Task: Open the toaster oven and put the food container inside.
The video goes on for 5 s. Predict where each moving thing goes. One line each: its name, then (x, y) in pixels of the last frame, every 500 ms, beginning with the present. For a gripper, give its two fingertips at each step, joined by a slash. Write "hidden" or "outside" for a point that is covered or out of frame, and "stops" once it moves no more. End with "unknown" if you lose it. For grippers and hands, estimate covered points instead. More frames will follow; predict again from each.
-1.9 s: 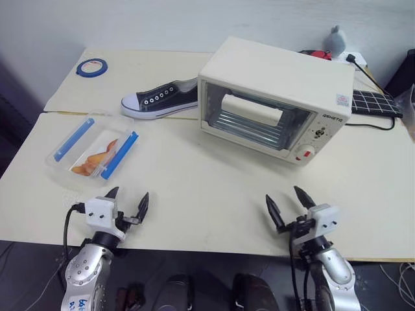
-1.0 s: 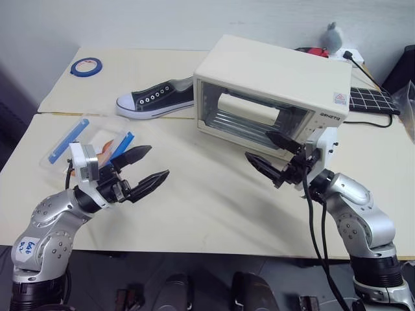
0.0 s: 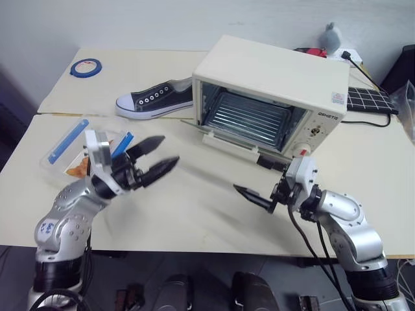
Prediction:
glass toaster oven door with white handle: (237, 141) (234, 142) (237, 152) (230, 166) (225, 166) stops
clear food container with blue clips: (87, 151) (87, 151) (87, 151) (84, 152) (79, 153) (78, 154) (78, 154) (76, 154) (75, 164) (118, 159) (197, 152)
left gripper: (165, 137)/(180, 157) (172, 95)/(174, 100) (191, 124)/(192, 127) (201, 155)/(202, 158) (163, 147)/(173, 158) (99, 157)/(113, 167) (57, 164)/(60, 169) (63, 167)/(61, 174) (52, 175)/(53, 179) (89, 159)/(91, 162) (167, 133)/(169, 137)
right gripper: (233, 185)/(255, 159) (231, 189)/(253, 161) (250, 203)/(268, 176) (291, 223)/(316, 198) (263, 201)/(281, 171) (243, 198)/(257, 165) (233, 206)/(244, 169) (237, 211)/(246, 172) (244, 216)/(254, 177) (260, 220)/(275, 184) (281, 227)/(302, 195)

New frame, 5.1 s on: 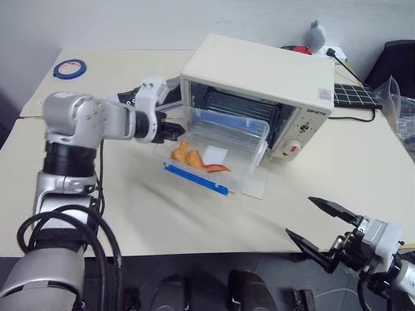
glass toaster oven door with white handle: (222, 166) (222, 166) (222, 166) (222, 166) (222, 166) (222, 166) (222, 166) (222, 166) (220, 166) (223, 156) (231, 132)
clear food container with blue clips: (213, 150) (229, 151) (235, 155) (234, 151) (236, 146) (236, 135) (241, 122) (239, 119) (236, 118) stops
left gripper: (183, 128)/(185, 132) (196, 130)/(198, 134) (206, 120)/(207, 124) (206, 130)/(205, 133) (211, 151)/(212, 155) (216, 155)/(217, 158) (226, 132)/(226, 135) (212, 134)/(213, 137) (166, 154)/(170, 165) (139, 157)/(148, 178) (137, 149)/(150, 172)
right gripper: (285, 229)/(308, 198) (285, 222)/(314, 193) (286, 231)/(314, 203) (275, 217)/(294, 198) (259, 196)/(267, 187) (253, 172)/(254, 170) (259, 146)/(261, 143) (260, 155)/(261, 153) (265, 186)/(266, 183) (267, 189)/(268, 185) (276, 166)/(279, 161)

